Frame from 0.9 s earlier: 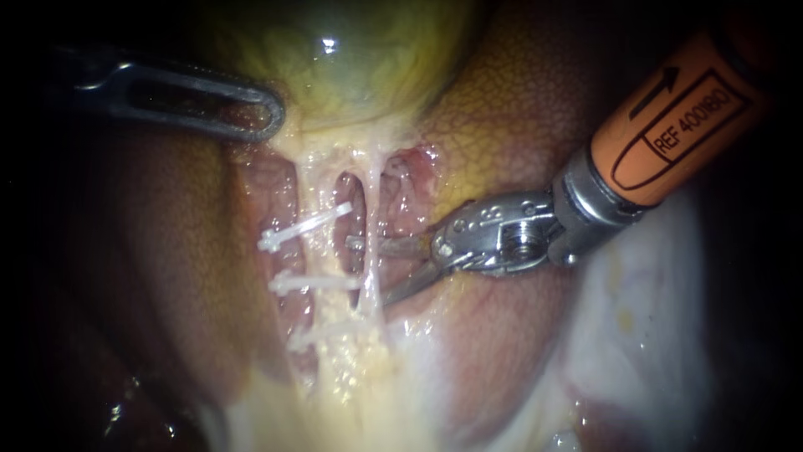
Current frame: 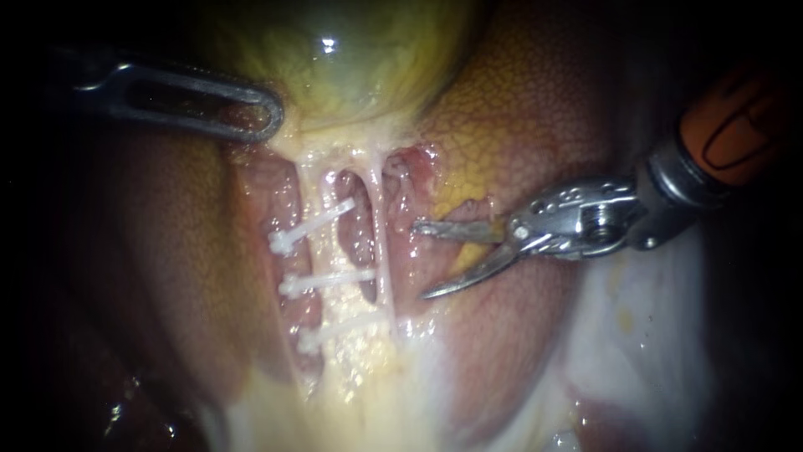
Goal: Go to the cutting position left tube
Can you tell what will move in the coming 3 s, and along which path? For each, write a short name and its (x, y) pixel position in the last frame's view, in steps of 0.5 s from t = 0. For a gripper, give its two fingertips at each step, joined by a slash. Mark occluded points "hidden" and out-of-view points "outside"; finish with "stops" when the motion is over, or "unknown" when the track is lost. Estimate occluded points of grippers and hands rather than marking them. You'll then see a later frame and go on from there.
right gripper: (412, 227)/(423, 296) (377, 233)/(395, 302) (353, 228)/(369, 292) (324, 235)/(329, 292) (284, 242)/(288, 295) (242, 229)/(260, 283) (217, 221)/(243, 276)

